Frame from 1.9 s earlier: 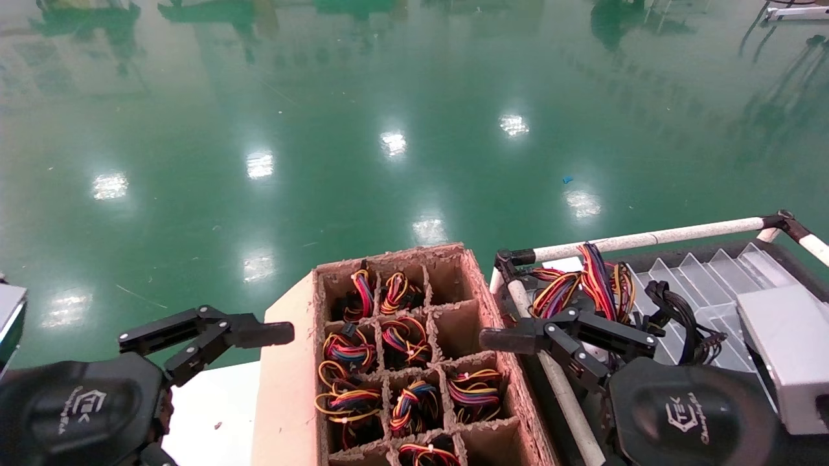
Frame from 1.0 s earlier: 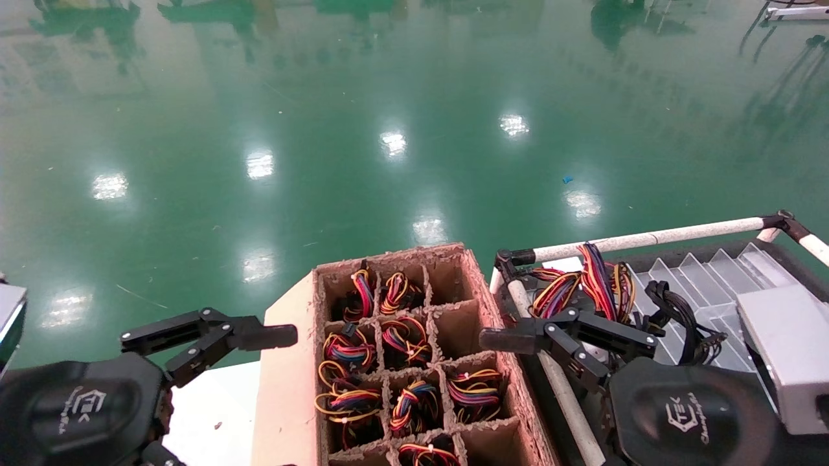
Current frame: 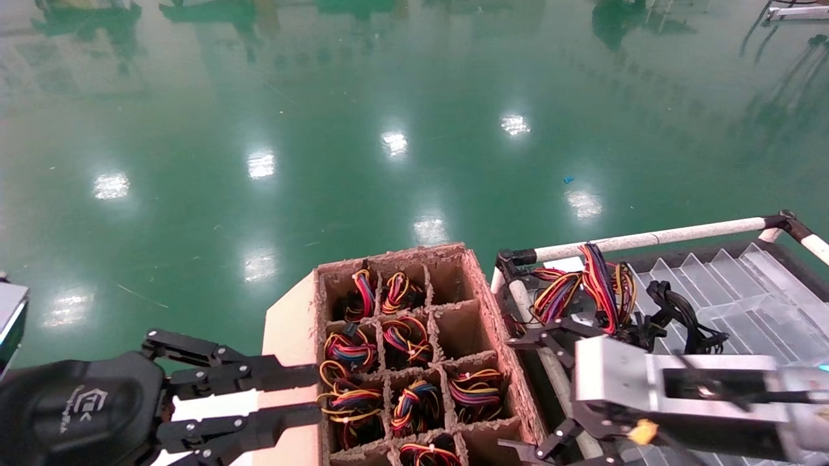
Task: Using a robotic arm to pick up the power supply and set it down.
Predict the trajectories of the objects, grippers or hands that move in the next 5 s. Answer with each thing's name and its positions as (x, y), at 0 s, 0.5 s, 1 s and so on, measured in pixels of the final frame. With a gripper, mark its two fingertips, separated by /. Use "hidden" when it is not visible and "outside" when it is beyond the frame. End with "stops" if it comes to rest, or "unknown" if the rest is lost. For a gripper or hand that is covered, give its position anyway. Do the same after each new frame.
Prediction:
grey power supply with coloured wires: (475, 401) (475, 401) (475, 401) (475, 401) (475, 399) (475, 383) (479, 342) (575, 259) (697, 326) (721, 381) (744, 436)
robot's left gripper: (316, 413)/(315, 368) (318, 394)/(318, 384) (318, 393)/(318, 385) (317, 405)/(316, 374) (308, 438)/(308, 349) outside/(296, 333) outside/(292, 329) stops
robot's right gripper: (502, 442)/(503, 364) (490, 424)/(487, 356) (487, 414)/(483, 361) (484, 407)/(482, 382) (484, 398)/(484, 391) (488, 355)/(488, 351) (509, 277)/(509, 272) (628, 192)/(630, 186) (756, 276)/(757, 270) (825, 413)/(824, 406) outside

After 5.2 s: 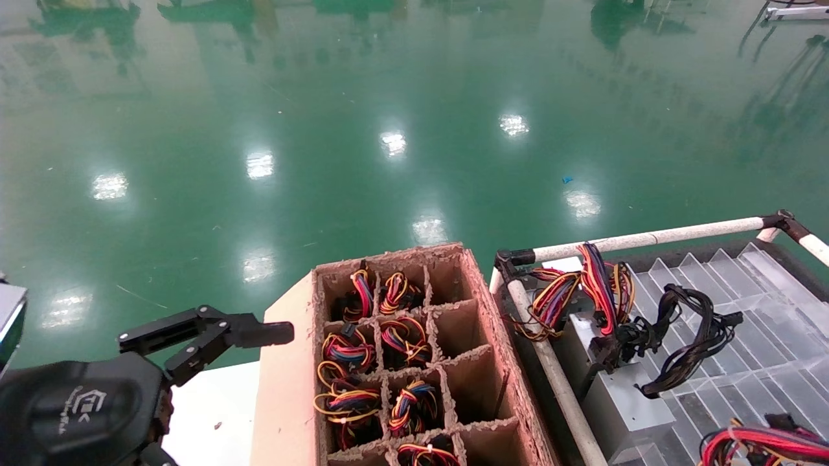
grey power supply with coloured wires: (754, 458) (734, 459) (713, 460) (693, 461) (693, 461) (686, 461) (683, 460) (688, 460) (682, 458) (670, 457) (665, 457)
robot's right gripper: outside outside outside outside outside outside/(735, 463) outside/(737, 464) outside/(746, 463) outside/(745, 459) (729, 463)/(723, 426) (692, 461)/(682, 385)

